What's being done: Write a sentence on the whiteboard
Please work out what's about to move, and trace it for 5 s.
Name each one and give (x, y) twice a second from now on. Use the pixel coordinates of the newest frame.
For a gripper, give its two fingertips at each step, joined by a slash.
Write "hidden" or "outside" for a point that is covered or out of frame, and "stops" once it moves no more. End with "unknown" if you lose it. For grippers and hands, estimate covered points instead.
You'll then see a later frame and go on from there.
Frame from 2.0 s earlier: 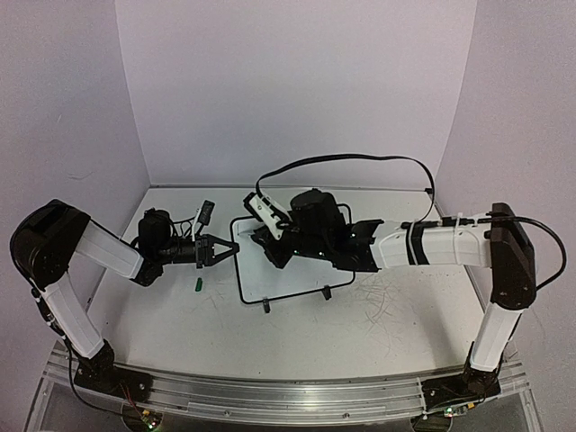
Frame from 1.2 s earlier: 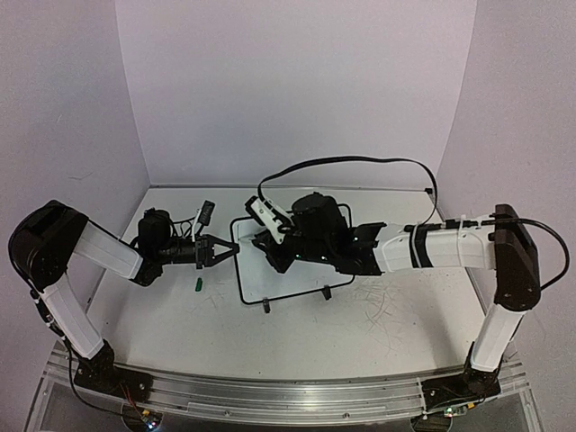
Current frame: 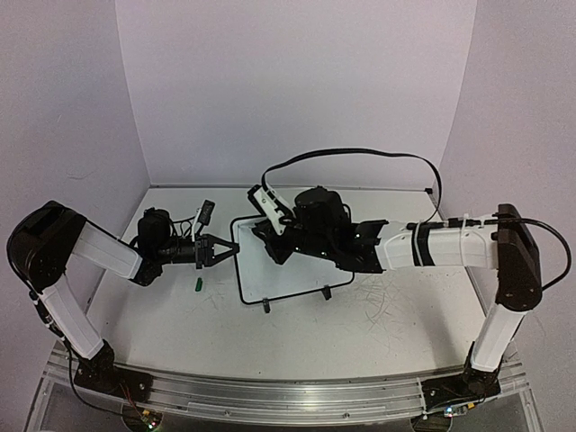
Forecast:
white marker pen: (256, 228) (256, 227) (256, 227) (258, 228) (258, 230) (258, 232) (259, 233) (267, 232) (273, 231) (270, 232) (266, 236)
robot's right gripper: (255, 230)/(257, 228) (255, 232)/(256, 230) (256, 229)/(258, 227) (258, 230)/(260, 228) (260, 233)/(262, 232) (259, 235)/(261, 233) (258, 235)/(260, 233) (256, 235)/(258, 233) (277, 227)/(279, 225) (270, 234)/(272, 232) (261, 240)/(262, 238)

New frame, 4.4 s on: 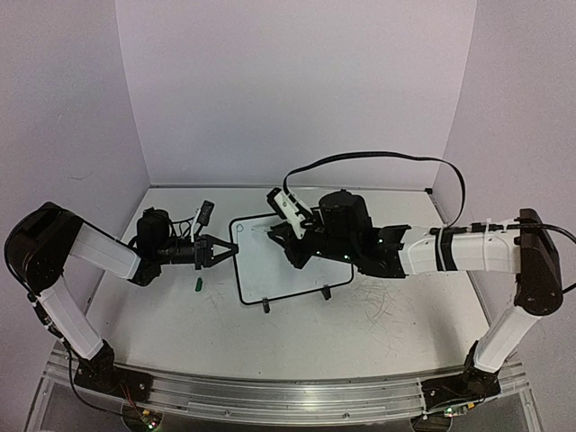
white marker pen: (271, 231) (267, 235) (263, 239) stops
robot's right gripper: (271, 233)/(272, 232) (263, 238)/(264, 237) (259, 242)/(261, 241) (262, 241)/(264, 239) (263, 238)/(265, 236) (262, 239)/(264, 237) (262, 243)/(264, 241) (262, 244)/(264, 242) (265, 246)/(267, 245) (266, 241)/(268, 240) (266, 241)/(268, 240)

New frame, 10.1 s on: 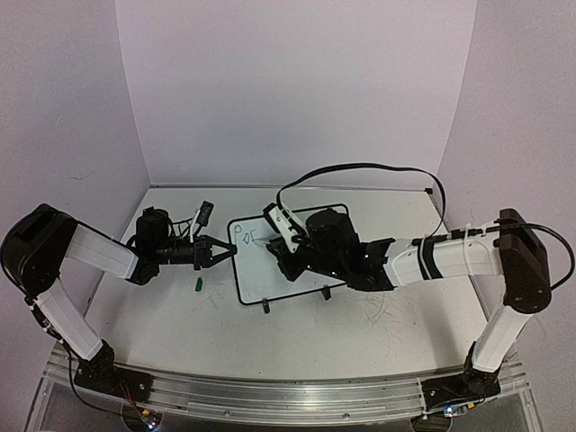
white marker pen: (269, 244) (271, 236) (272, 230) (271, 231) (272, 235) (272, 236) (272, 238) (273, 242) (276, 235) (278, 228) (278, 230)
robot's right gripper: (270, 246)/(272, 244) (271, 247)/(273, 245) (272, 232)/(274, 231) (272, 233)/(274, 231) (272, 237)/(274, 235) (272, 237)/(274, 236) (273, 241)/(275, 239) (274, 245)/(276, 243) (282, 228)/(284, 227) (277, 232)/(279, 230) (277, 233)/(279, 231)

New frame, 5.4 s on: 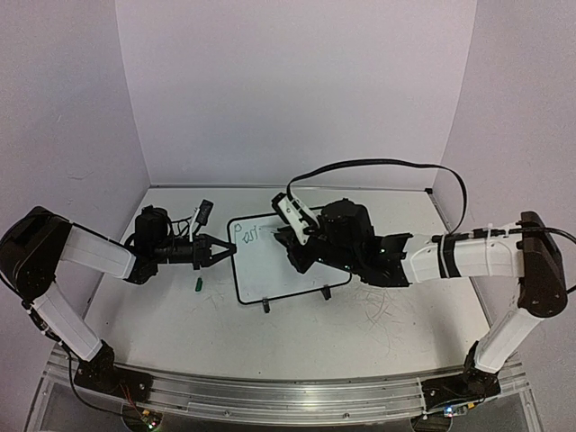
white marker pen: (277, 232) (277, 231) (276, 228) (276, 228) (276, 231) (277, 239) (284, 244) (274, 231) stops
robot's right gripper: (277, 235)/(279, 233) (277, 234)/(279, 233) (276, 230)/(278, 228) (276, 230)/(278, 228) (277, 233)/(279, 231) (277, 241)/(279, 240) (284, 247)/(286, 245) (272, 234)/(273, 232) (274, 235)/(276, 233) (275, 235)/(277, 233) (279, 235)/(281, 234)

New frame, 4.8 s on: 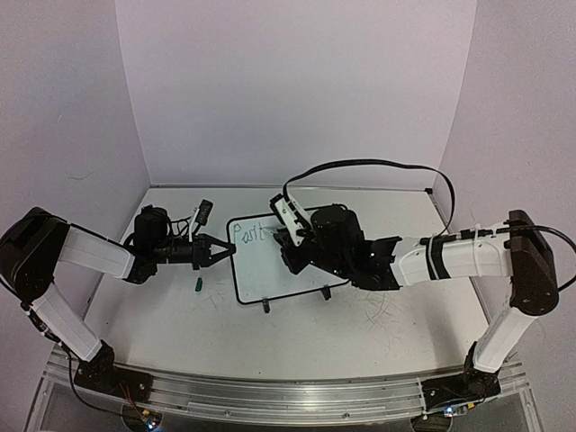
white marker pen: (276, 233) (279, 230) (279, 231) (280, 233) (280, 234) (279, 235) (279, 236) (280, 239) (283, 237) (288, 226) (287, 229)

